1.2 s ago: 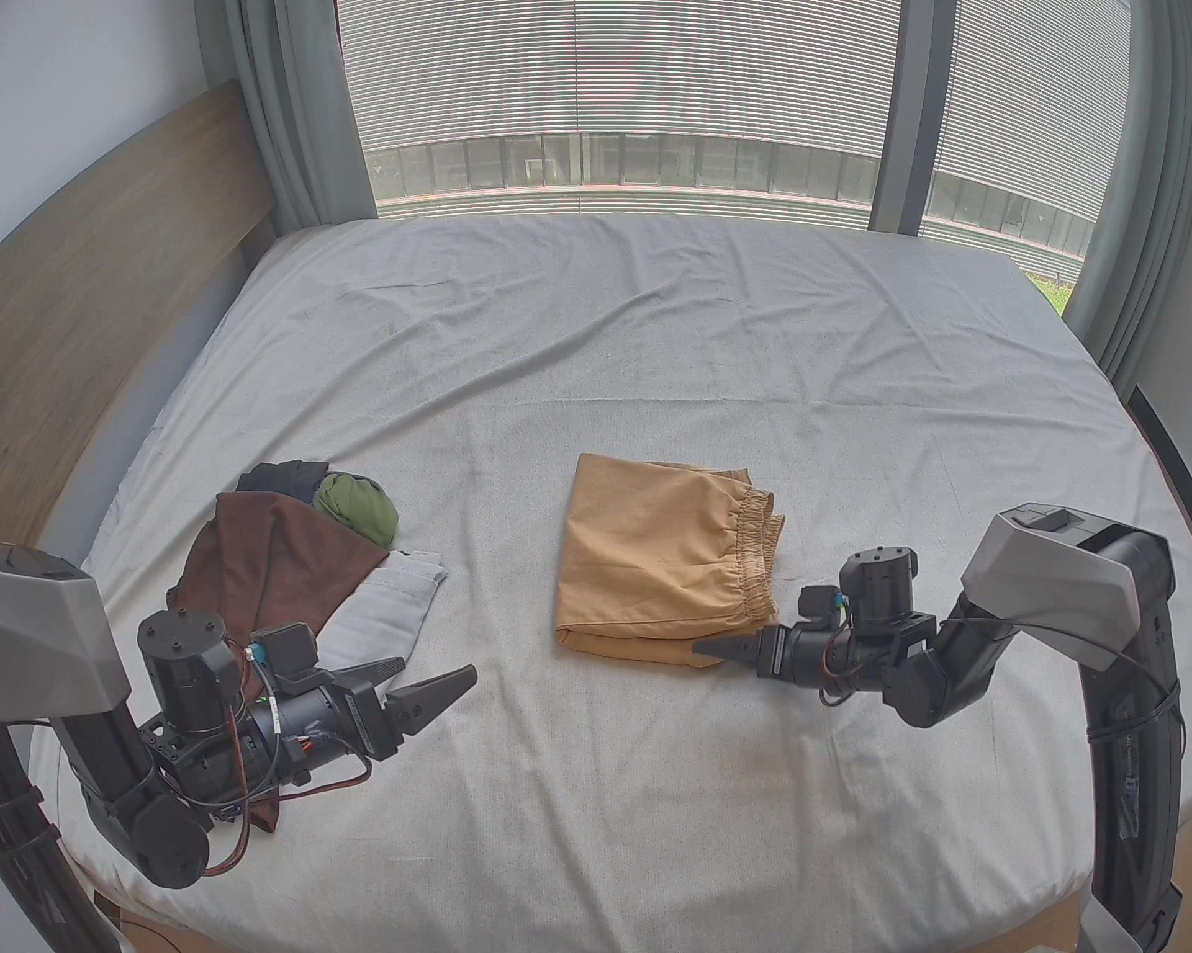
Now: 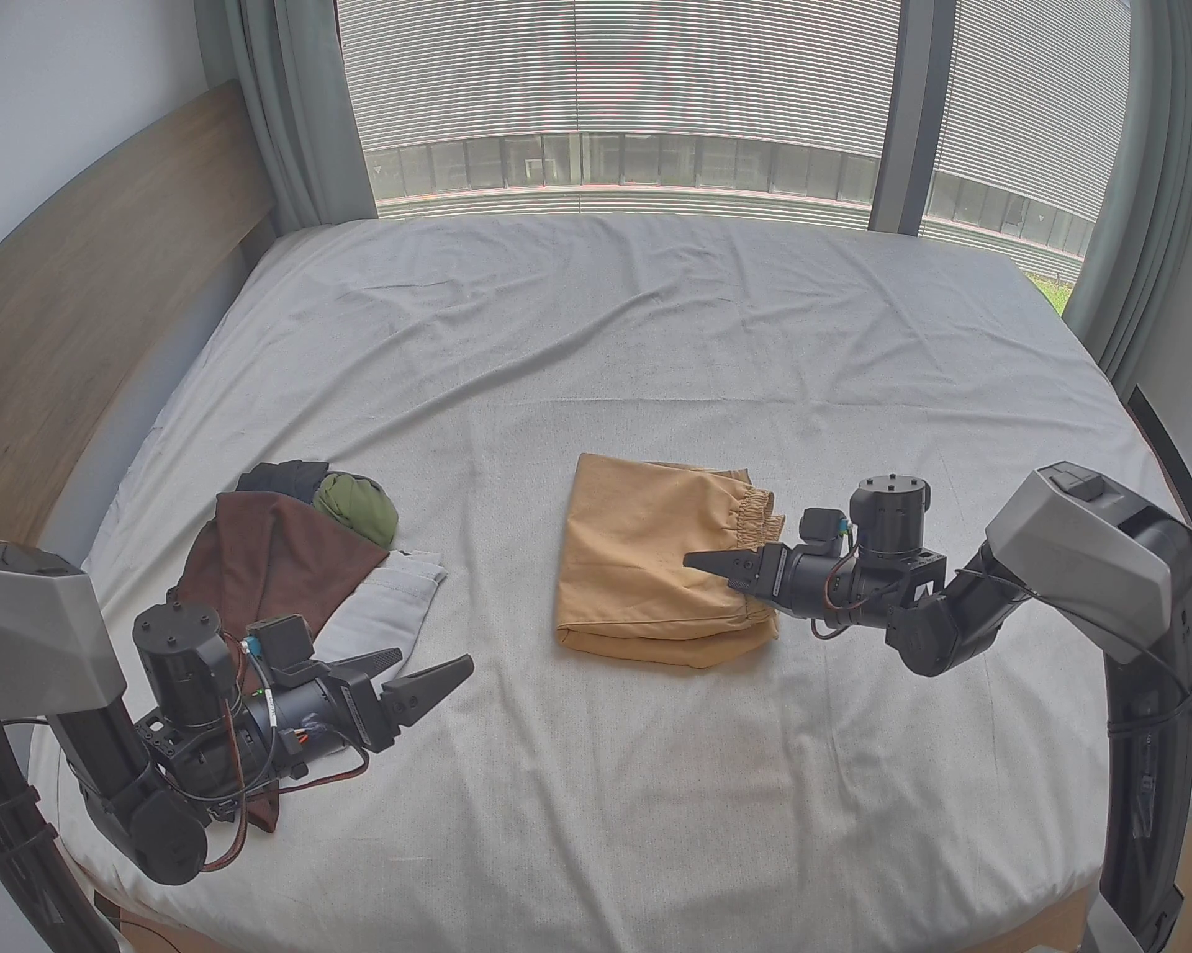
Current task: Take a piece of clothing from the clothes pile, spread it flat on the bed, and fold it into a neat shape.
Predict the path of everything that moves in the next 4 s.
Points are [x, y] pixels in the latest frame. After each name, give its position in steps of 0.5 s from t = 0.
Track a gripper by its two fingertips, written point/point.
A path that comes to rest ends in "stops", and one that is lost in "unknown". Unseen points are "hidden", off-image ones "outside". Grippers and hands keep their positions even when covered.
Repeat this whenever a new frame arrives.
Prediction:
robot's left gripper: [398, 650]/[467, 661] [399, 652]/[467, 663] [397, 619]/[464, 630] [328, 575]/[396, 594] [147, 603]/[179, 619] [101, 781]/[157, 837] [54, 791]/[134, 842] stops
robot's right gripper: [688, 553]/[731, 574] [702, 580]/[746, 600] [757, 474]/[799, 500] [1007, 422]/[1016, 442] outside/[1183, 606] [1151, 769]/outside [1125, 795]/[1190, 742] stops

